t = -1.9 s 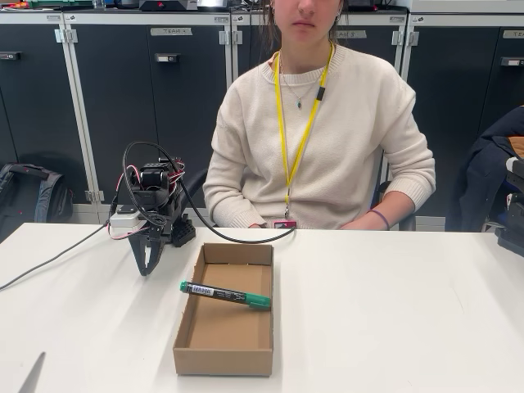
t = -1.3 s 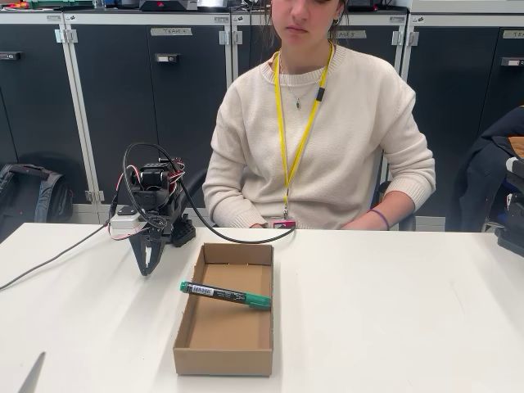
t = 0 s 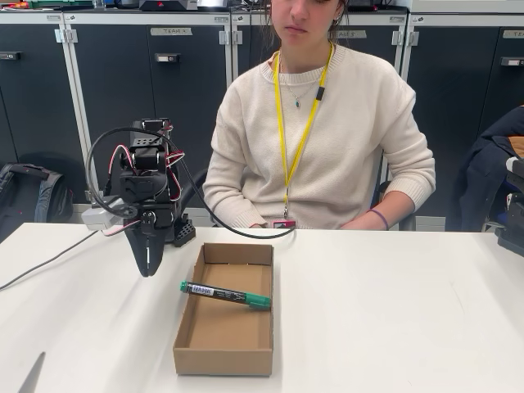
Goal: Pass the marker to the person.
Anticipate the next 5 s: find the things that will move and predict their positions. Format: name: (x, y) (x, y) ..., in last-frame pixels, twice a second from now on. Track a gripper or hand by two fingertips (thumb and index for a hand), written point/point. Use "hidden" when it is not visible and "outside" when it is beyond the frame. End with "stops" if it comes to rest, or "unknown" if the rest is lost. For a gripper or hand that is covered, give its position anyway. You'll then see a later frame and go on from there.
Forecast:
gripper: (147, 280)/(150, 280) (147, 292)/(149, 293) (150, 295)/(151, 297) (165, 264)/(168, 264) (169, 255)/(171, 256) (190, 271)/(192, 274) (192, 286)/(195, 292) (194, 290)/(196, 295) (195, 295)/(196, 298) (193, 289)/(195, 292) (195, 273)/(197, 275)

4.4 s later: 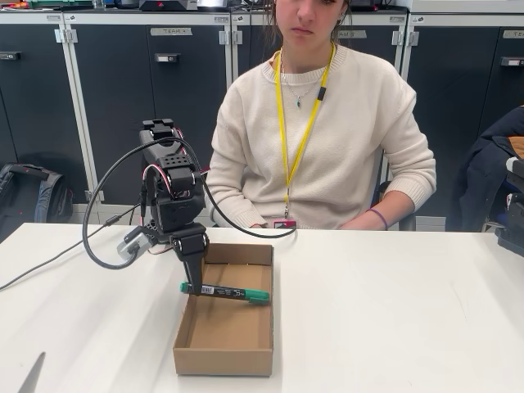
green and black marker: (225, 292) (223, 296) (221, 300) (219, 305) (221, 314) (223, 319) stops
person's hand: outside outside outside outside outside outside outside outside outside (327, 223)/(329, 233) (357, 249)/(333, 265)
gripper: (194, 293)/(195, 295) (195, 273)/(197, 275) (197, 266)/(199, 268) (197, 263)/(200, 265) (175, 292)/(176, 296) (162, 298)/(164, 301) (171, 309)/(174, 313) (182, 308)/(185, 312) (188, 317)/(192, 322) (189, 324)/(193, 330) (188, 326)/(191, 331)

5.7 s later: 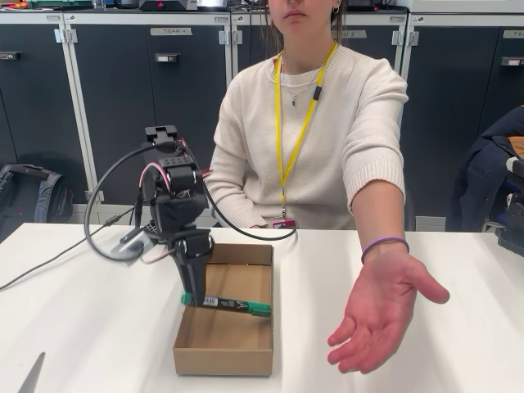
green and black marker: (226, 305) (225, 272) (230, 272) (264, 280) (303, 259) (307, 279) (305, 298) (290, 317) (287, 318) (287, 299) (304, 264)
person's hand: (448, 298)/(344, 370) (445, 294)/(332, 355) (430, 296)/(312, 345) (412, 305)/(298, 347) (414, 311)/(305, 348) (403, 315)/(307, 343) (391, 327)/(308, 343) (362, 348)/(300, 335) (348, 350)/(303, 326) (342, 334)/(305, 312) (340, 286)/(318, 276)
gripper: (197, 306)/(200, 307) (197, 243)/(202, 239) (173, 273)/(179, 268) (240, 272)/(247, 266) (274, 242)/(281, 235) (277, 260)/(285, 253) (279, 296)/(287, 289) (254, 332)/(263, 329) (244, 343)/(271, 334) (247, 274)/(289, 241) (163, 244)/(209, 214)

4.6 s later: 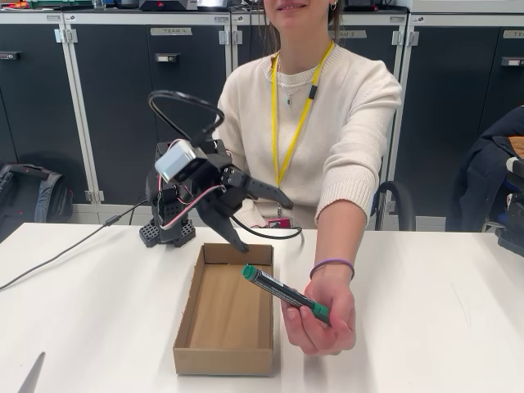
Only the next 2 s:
green and black marker: (287, 295) (308, 257) (328, 218) (337, 219) (346, 223)
person's hand: (341, 330)/(305, 309) (340, 275)/(322, 268) (340, 219)/(339, 226) (329, 218)/(335, 226) (334, 221)/(342, 229)
gripper: (243, 248)/(286, 212) (143, 263)/(189, 239) (139, 272)/(184, 248) (145, 277)/(189, 255) (145, 271)/(190, 249)

